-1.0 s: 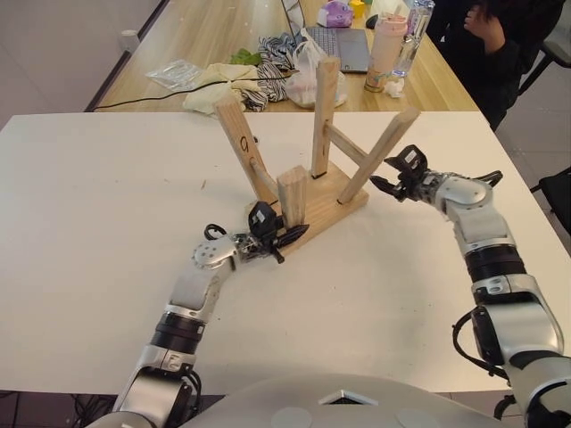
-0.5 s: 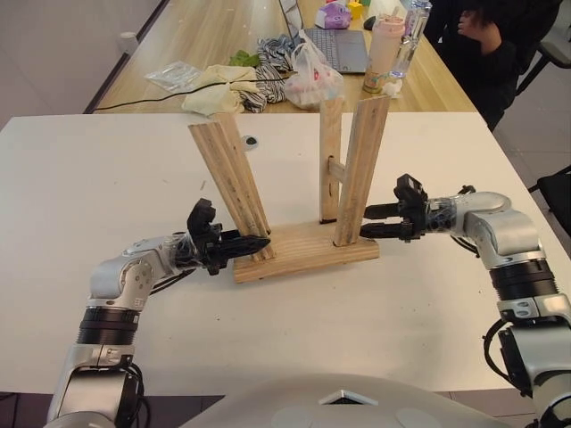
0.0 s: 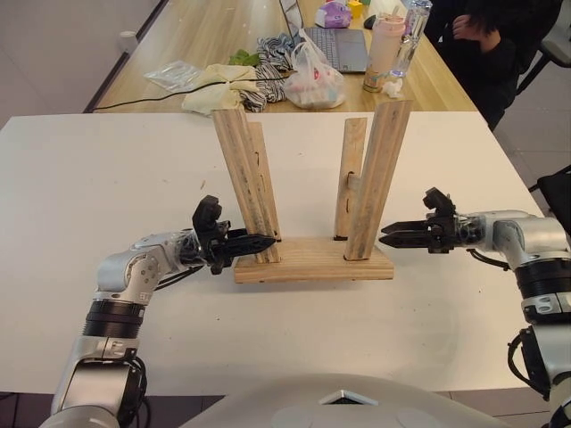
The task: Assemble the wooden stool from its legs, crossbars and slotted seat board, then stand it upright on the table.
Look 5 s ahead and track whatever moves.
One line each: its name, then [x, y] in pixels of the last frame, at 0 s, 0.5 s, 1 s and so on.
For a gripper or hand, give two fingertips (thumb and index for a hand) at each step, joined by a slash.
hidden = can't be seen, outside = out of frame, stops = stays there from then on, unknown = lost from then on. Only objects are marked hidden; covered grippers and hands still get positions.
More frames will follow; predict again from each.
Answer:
wooden stool: [310, 210] [314, 212] [306, 204] [297, 196] [296, 191] [299, 190] [303, 188] [298, 158] [291, 122] [258, 105] [228, 113]
left gripper: [277, 240]/[261, 231] [277, 237]/[262, 228] [258, 217]/[247, 214] [239, 198]/[232, 199] [236, 201]/[230, 201] [245, 219]/[238, 213] [253, 238]/[246, 226] [241, 181]/[235, 179] [223, 105]/[220, 117] [175, 60]/[179, 79] [131, 63]/[138, 79]
right gripper: [378, 239]/[380, 230] [357, 263]/[364, 252] [355, 233]/[361, 232] [354, 203]/[357, 211] [354, 200]/[358, 207] [354, 216]/[361, 214] [354, 232]/[363, 221] [358, 181]/[364, 180] [364, 114]/[365, 127] [375, 89]/[374, 116] [381, 112]/[383, 132]
human hand on the right: [467, 18]/[454, 21] [456, 34]/[444, 40] [457, 32]/[445, 39] [457, 30]/[445, 37] [458, 30]/[445, 37] [458, 31]/[445, 38] [458, 32]/[445, 39] outside outside outside outside

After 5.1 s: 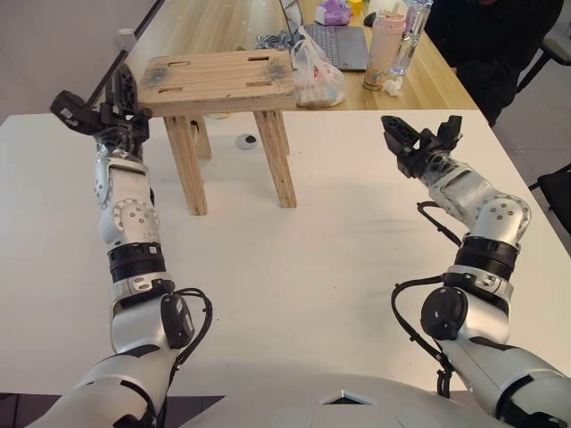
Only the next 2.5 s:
left gripper: [124, 63]/[131, 79] [119, 38]/[147, 39] [187, 124]/[197, 128] [206, 167]/[208, 172] [206, 176]/[208, 181] [217, 176]/[219, 180]
right gripper: [382, 116]/[385, 133] [377, 125]/[378, 132] [372, 149]/[371, 156] [373, 166]/[371, 172] [373, 171]/[371, 177] [368, 166]/[366, 172]
human hand on the left: outside outside outside outside [425, 39]/[414, 42] [375, 13]/[364, 12]
human hand on the right: outside outside outside outside [459, 34]/[450, 54] [440, 8]/[430, 28]

